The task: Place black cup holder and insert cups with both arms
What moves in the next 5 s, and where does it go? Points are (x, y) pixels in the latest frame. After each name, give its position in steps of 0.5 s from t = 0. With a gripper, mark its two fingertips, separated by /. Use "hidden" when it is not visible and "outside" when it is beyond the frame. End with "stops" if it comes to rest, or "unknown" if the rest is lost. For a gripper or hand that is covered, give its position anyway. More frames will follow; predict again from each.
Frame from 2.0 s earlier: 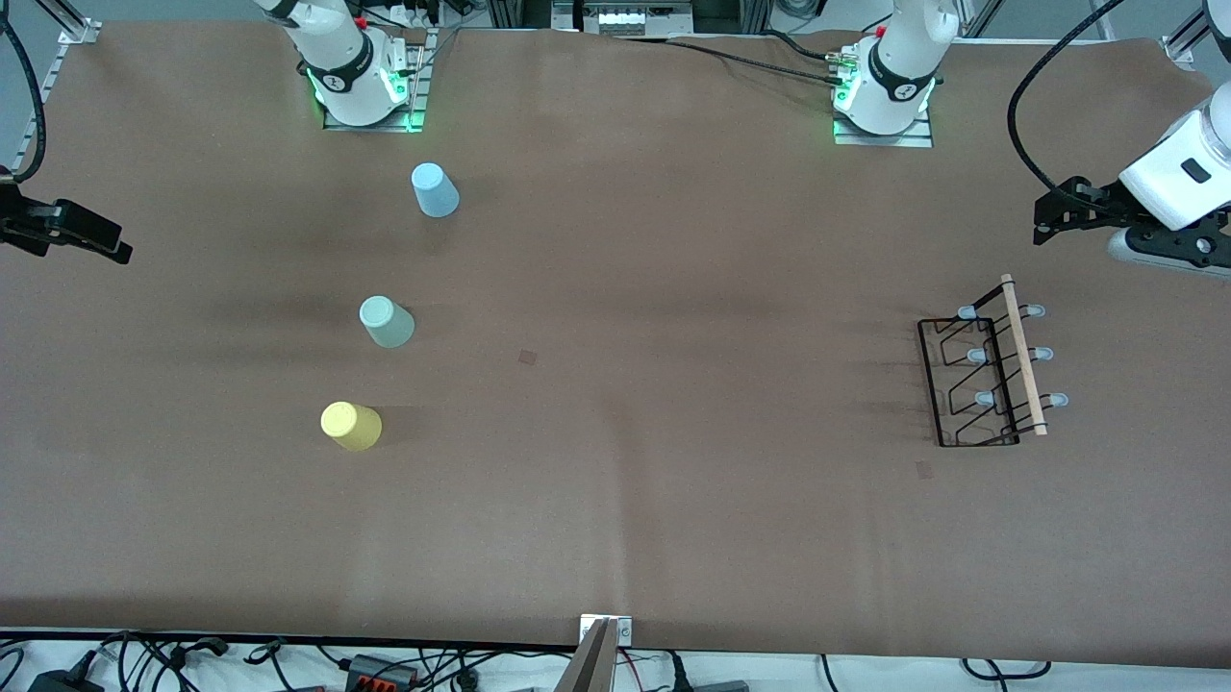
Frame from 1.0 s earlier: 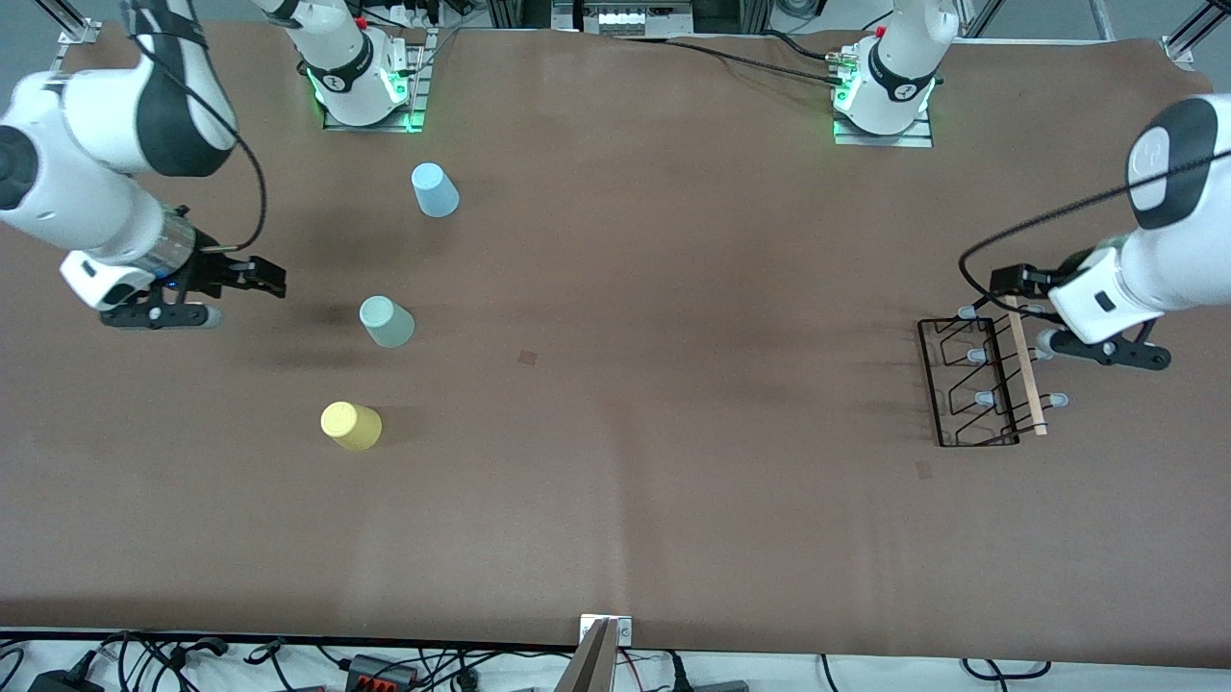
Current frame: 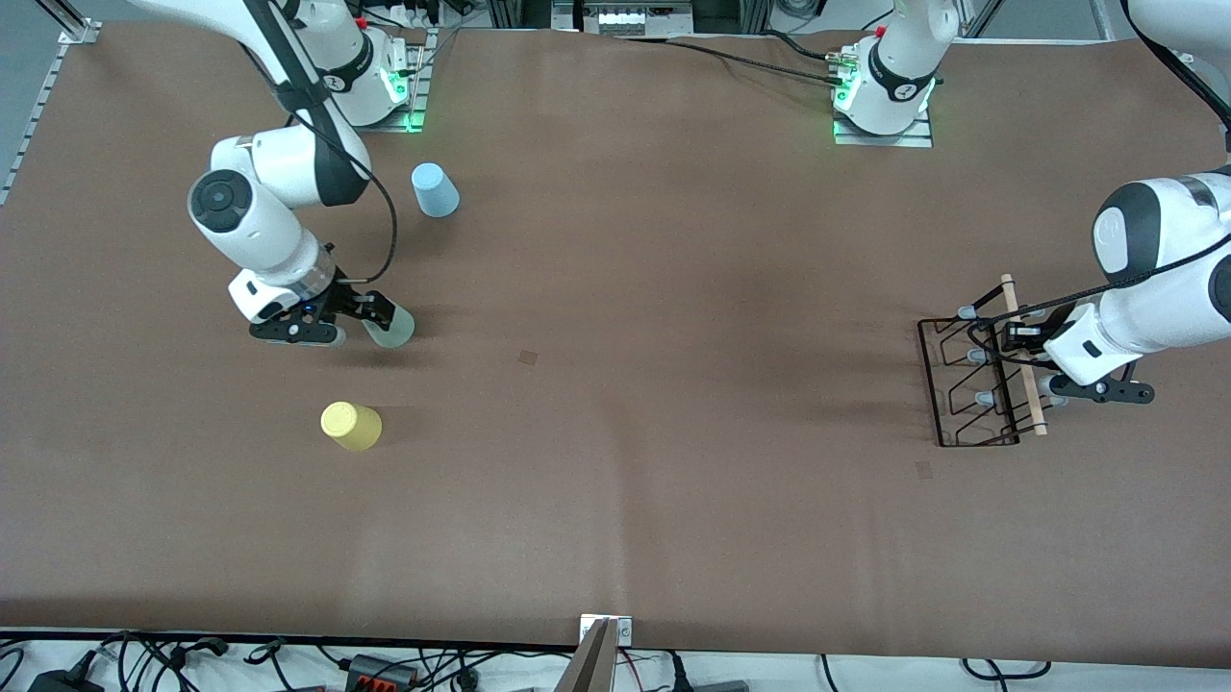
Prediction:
black wire cup holder with wooden handle: (987, 369) (985, 368) (978, 367) (809, 339) (669, 319) (618, 315) stops
pale green cup: (387, 321) (387, 321) (387, 321) (385, 323) (377, 326) (354, 319) (355, 316) (413, 265) (525, 234) (569, 241) (582, 253)
robot's left gripper: (1002, 346)/(1031, 349) (1007, 346)/(1020, 348) (1005, 342)/(1016, 344) (834, 304)/(845, 307) (657, 271)/(667, 272) (612, 282)/(621, 283) (600, 287)/(631, 292) (800, 351)/(867, 352) (943, 391)/(1004, 397) (956, 401)/(1017, 409) (951, 400)/(1012, 409)
robot's right gripper: (333, 324)/(384, 327) (349, 321)/(399, 326) (350, 314)/(399, 321) (357, 316)/(397, 321) (355, 323)/(389, 327) (328, 312)/(364, 315) (324, 313)/(360, 315) (350, 264)/(388, 270) (514, 208)/(548, 222) (551, 225)/(584, 240) (551, 224)/(598, 246)

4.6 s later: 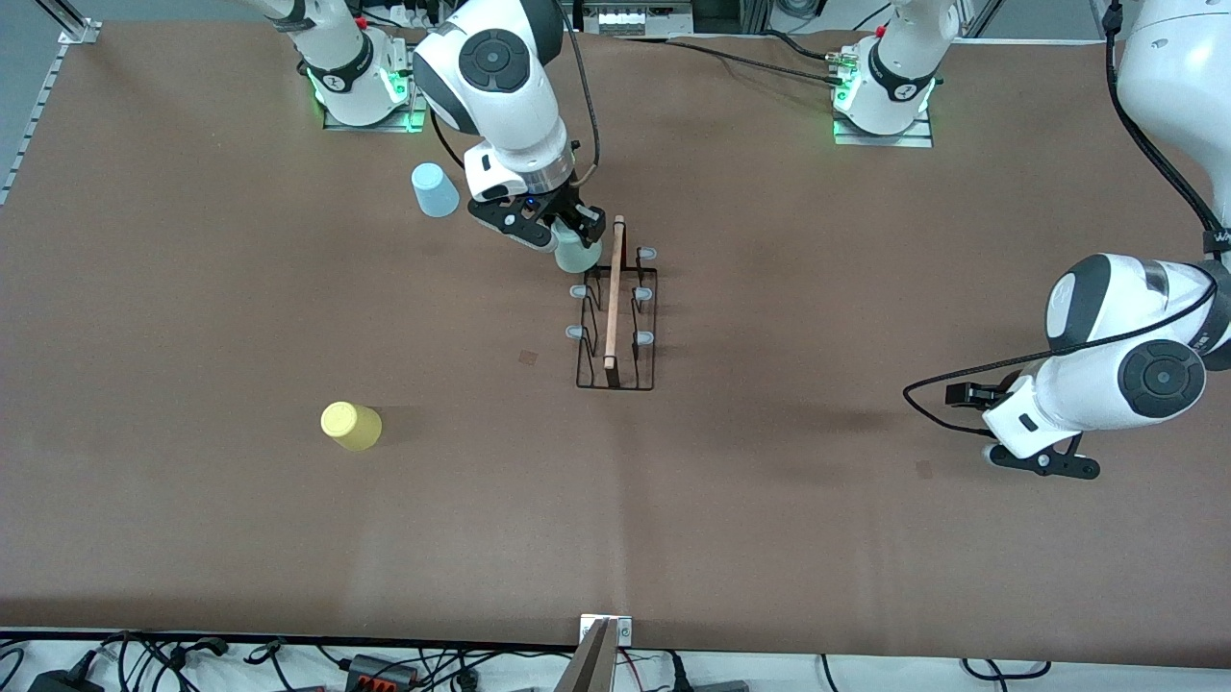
pale green cup: (575, 244) (584, 256) (589, 263) stops
yellow cup: (350, 425) (350, 425) (350, 425) (350, 425) (350, 425) (350, 425) (351, 425) (362, 416) (416, 383) (536, 329) (562, 331)
robot's left gripper: (955, 401)/(1016, 409) (949, 400)/(1010, 409) (945, 400)/(1006, 409) (934, 399)/(994, 410) stops
robot's right gripper: (556, 227)/(589, 242) (545, 231)/(593, 253) (350, 318)/(408, 323) (295, 395)/(351, 387) (300, 440)/(354, 426) (313, 444)/(365, 430) (323, 434)/(373, 423) (333, 431)/(369, 422) (396, 380)/(438, 377) (524, 316)/(565, 325) (548, 324)/(588, 332)

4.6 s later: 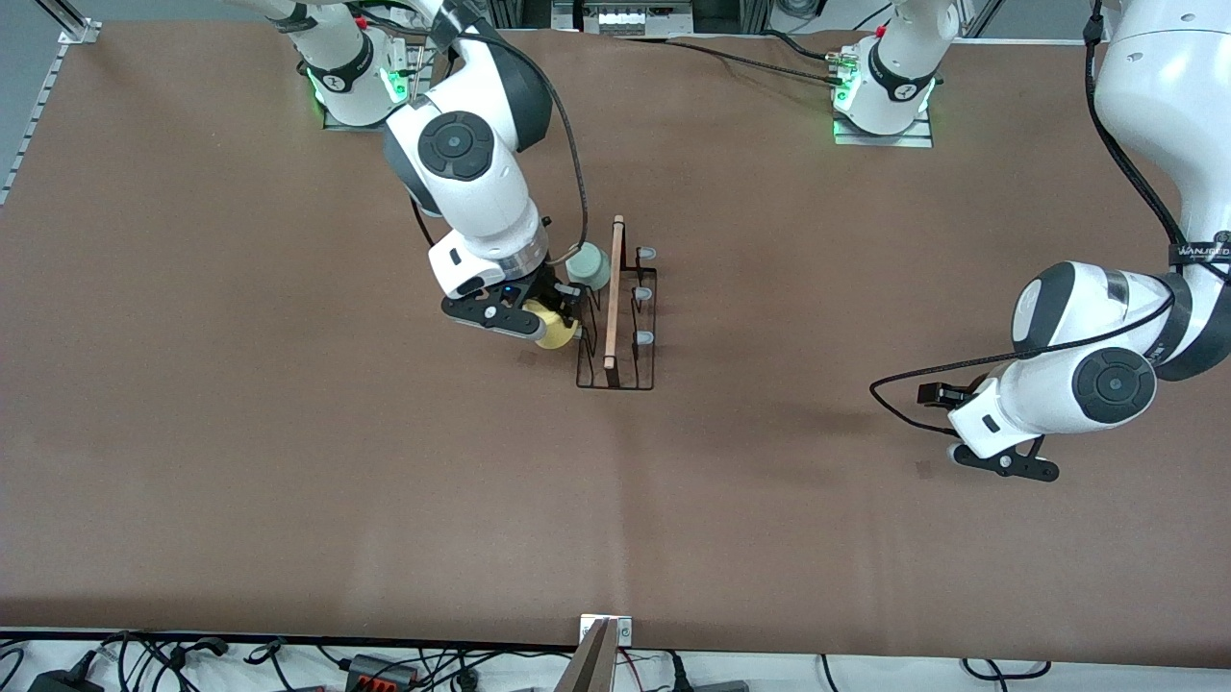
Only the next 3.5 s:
yellow cup: (550, 323) (564, 331) (578, 340) stops
robot's left gripper: (928, 400)/(988, 411) (928, 400)/(988, 411) (929, 400)/(988, 411) (930, 401)/(989, 412) (931, 403)/(993, 415) (956, 354)/(1025, 366) (988, 303)/(1060, 315) (1018, 272)/(1091, 281)
robot's right gripper: (529, 313)/(570, 323) (548, 325)/(588, 333) (532, 328)/(588, 341) (265, 281)/(335, 297) (18, 244)/(97, 260) (49, 244)/(128, 255) (47, 244)/(127, 252) (74, 242)/(149, 247)

